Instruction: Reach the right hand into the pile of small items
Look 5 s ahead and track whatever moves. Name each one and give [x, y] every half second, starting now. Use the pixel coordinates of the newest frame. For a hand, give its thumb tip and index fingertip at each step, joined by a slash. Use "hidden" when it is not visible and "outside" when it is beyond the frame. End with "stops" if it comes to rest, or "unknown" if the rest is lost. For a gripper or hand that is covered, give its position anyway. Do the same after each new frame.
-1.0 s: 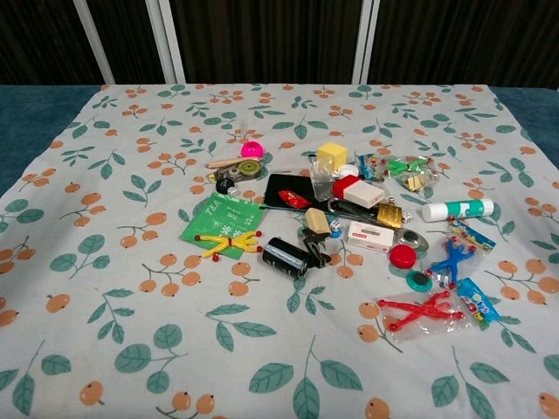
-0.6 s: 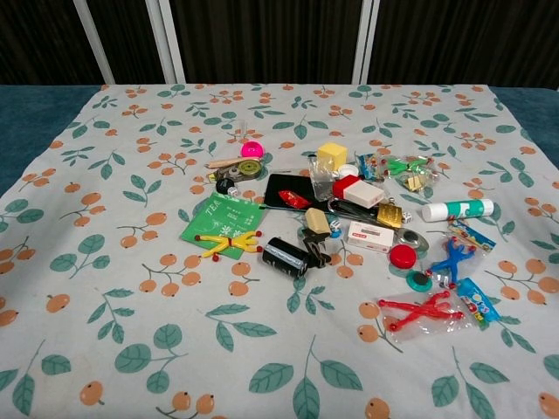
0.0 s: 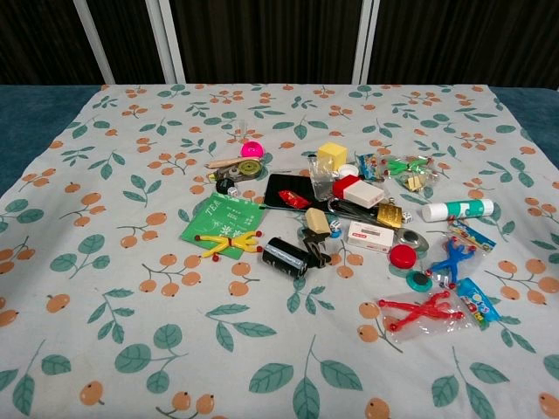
red and white box: [358, 191] [358, 191] [358, 191] [358, 191] [358, 191] [358, 190] [357, 188] [356, 188] [356, 188] [356, 184] [354, 178]
right robot hand: outside outside [474, 181]/[461, 100] [389, 203]/[388, 134] [374, 204]/[379, 139] [367, 207]/[375, 146] [360, 208]/[369, 149] [350, 202]/[362, 142] [351, 197]/[362, 146] [353, 189]/[360, 147] [352, 181]/[358, 141]

